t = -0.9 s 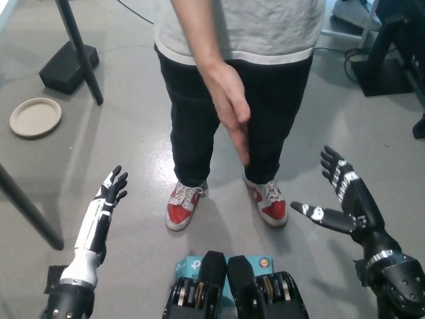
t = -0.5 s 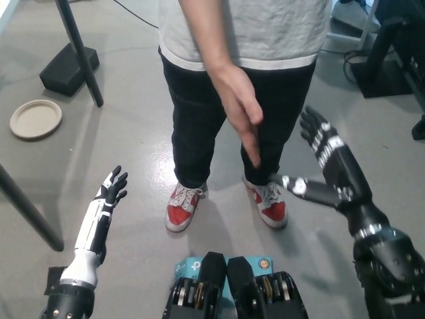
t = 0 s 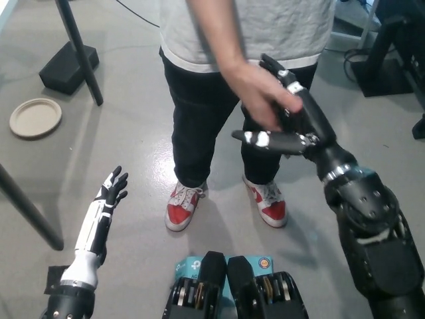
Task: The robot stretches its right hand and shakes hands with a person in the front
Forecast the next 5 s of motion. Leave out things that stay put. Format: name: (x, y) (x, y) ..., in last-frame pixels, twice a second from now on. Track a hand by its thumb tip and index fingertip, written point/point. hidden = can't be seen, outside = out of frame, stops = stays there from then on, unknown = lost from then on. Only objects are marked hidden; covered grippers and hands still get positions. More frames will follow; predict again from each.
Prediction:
left robot hand: (126, 182)/(120, 167) (126, 182)/(120, 167) (126, 181)/(120, 165) (129, 178)/(123, 162) (129, 178)/(123, 162) (129, 174)/(124, 157) (130, 169)/(125, 153) (130, 168)/(125, 151) (130, 167)/(125, 151) (131, 168)/(125, 152) (131, 164)/(126, 148)
right robot hand: (232, 134)/(262, 55) (216, 118)/(239, 45) (213, 90)/(232, 33) (225, 63)/(240, 24) (235, 29)/(257, 9) (238, 35)/(257, 2) (233, 89)/(249, 58) (222, 54)/(240, 14) (221, 37)/(244, 0) (224, 83)/(240, 48) (221, 102)/(239, 65)
human hand: (299, 106)/(286, 145) (307, 86)/(289, 120) (291, 73)/(281, 106) (295, 66)/(281, 99) (324, 37)/(305, 74) (324, 32)/(308, 73) (293, 62)/(291, 96) (303, 18)/(299, 54) (324, 1)/(315, 44) (289, 42)/(287, 86) (276, 56)/(278, 96)

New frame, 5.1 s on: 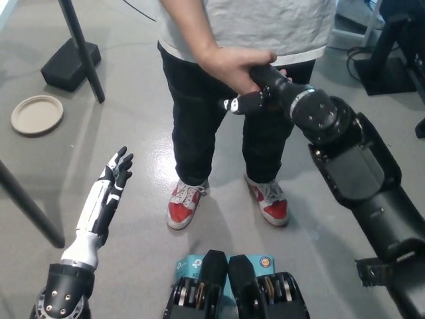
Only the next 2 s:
left robot hand: (131, 163)/(126, 147) (132, 163)/(127, 147) (131, 164)/(126, 148) (130, 169)/(124, 153) (129, 176)/(124, 159)
right robot hand: (220, 104)/(239, 66) (248, 120)/(267, 37) (301, 171)/(334, 103) (299, 203)/(326, 144) (295, 209)/(320, 150)
human hand: (275, 56)/(278, 96) (258, 49)/(260, 121) (159, 92)/(147, 112) outside outside

